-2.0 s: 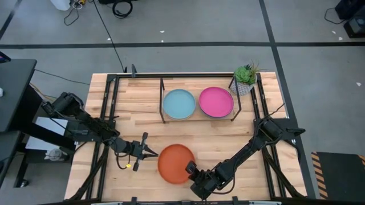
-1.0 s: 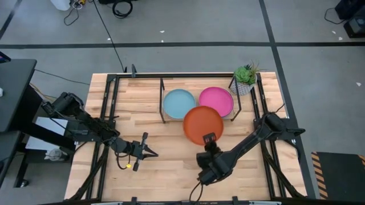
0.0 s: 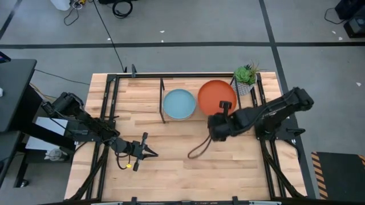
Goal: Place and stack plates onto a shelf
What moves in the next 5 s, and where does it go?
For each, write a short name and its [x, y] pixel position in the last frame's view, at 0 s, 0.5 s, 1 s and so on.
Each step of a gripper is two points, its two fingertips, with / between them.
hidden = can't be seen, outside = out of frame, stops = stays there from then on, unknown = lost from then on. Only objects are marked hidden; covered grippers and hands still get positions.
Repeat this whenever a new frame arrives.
robot's right gripper: [214, 118]/[214, 118] [213, 115]/[213, 115] [210, 118]/[211, 117] [206, 116]/[206, 115] [200, 114]/[201, 112] [200, 113]/[201, 111] [203, 116]/[204, 114] [215, 124]/[215, 122] [222, 134]/[222, 133] [236, 138]/[235, 137] [243, 135]/[242, 134]

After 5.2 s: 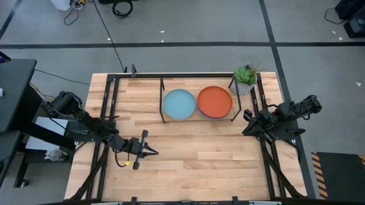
robot's left gripper: [159, 153]/[159, 154] [159, 153]/[159, 154] [159, 154]/[159, 154] [150, 155]/[150, 156] [138, 144]/[137, 145] [140, 134]/[140, 134] [141, 118]/[141, 119] stops
robot's right gripper: [243, 135]/[242, 134] [237, 141]/[236, 139] stops

